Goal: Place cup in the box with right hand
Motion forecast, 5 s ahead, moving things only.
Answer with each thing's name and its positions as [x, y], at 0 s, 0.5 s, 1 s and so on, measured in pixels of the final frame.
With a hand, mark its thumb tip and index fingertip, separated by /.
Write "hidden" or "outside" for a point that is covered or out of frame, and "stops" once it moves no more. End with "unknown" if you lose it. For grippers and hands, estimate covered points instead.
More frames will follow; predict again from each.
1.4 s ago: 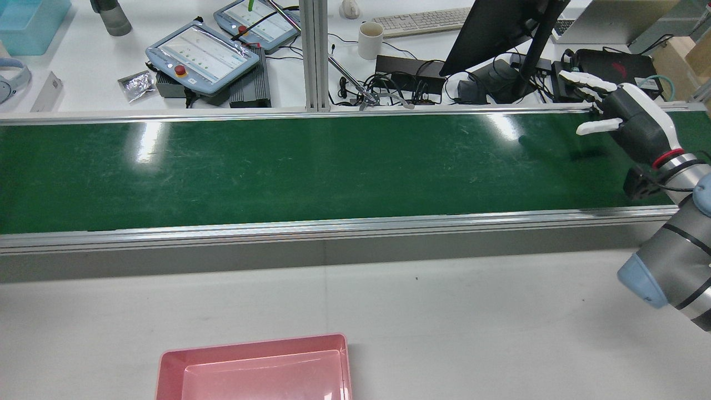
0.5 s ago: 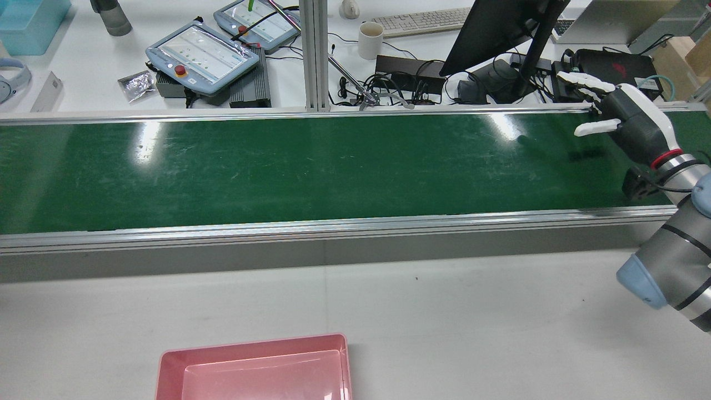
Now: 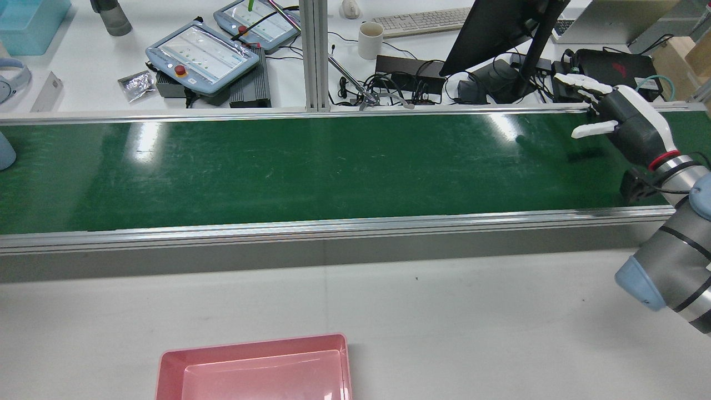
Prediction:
blue plastic cup: [1, 146] [28, 142] [56, 138] [88, 135] [124, 134] [160, 133] [195, 132] [230, 130] [265, 130] [300, 129] [335, 128]

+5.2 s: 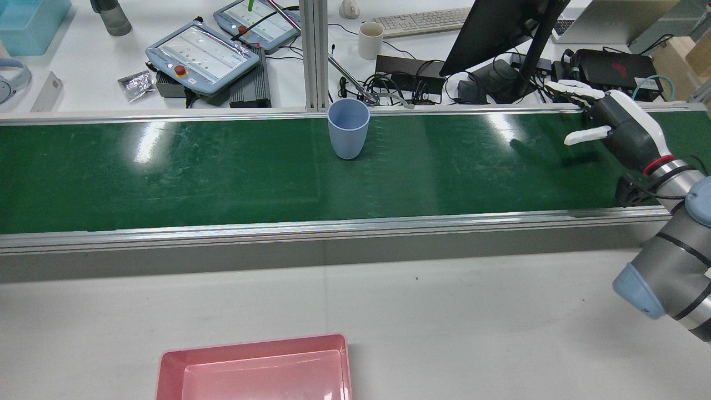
blue plastic cup: [349, 128] [382, 127] [415, 126] [449, 125] [479, 124] [509, 123] [539, 123] [565, 123] [586, 113] [602, 89] [562, 117]
right robot hand: [565, 141]/[547, 83] [565, 141]/[547, 84] [565, 141]/[547, 85] [565, 141]/[547, 86] [564, 143]/[546, 88] [563, 144]/[546, 91] [566, 144]/[549, 90] [569, 144]/[552, 95] [577, 132]/[561, 93] [592, 105]/[581, 66] [552, 137]/[542, 92]

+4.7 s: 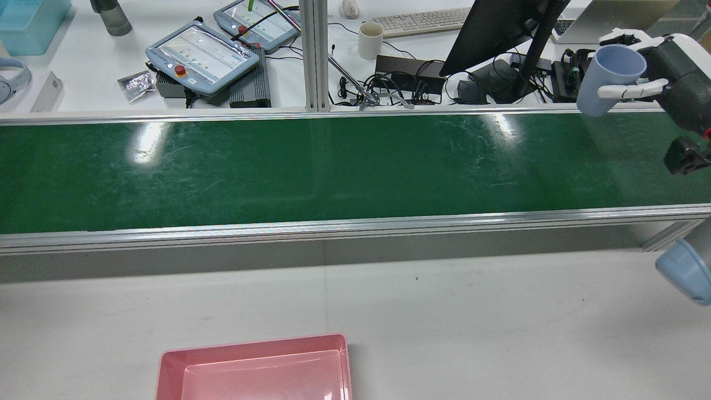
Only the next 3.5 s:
blue plastic cup: [609, 79] [523, 148] [438, 218] [353, 287] [312, 334] [298, 385] [229, 396] [226, 389]
right robot hand: [599, 92]/[590, 54] [513, 173]/[502, 123] [427, 254]/[414, 191] [342, 335]/[326, 260] [297, 379]/[290, 306] [283, 344]/[268, 300] [301, 356]/[274, 249] [345, 306]/[310, 209]

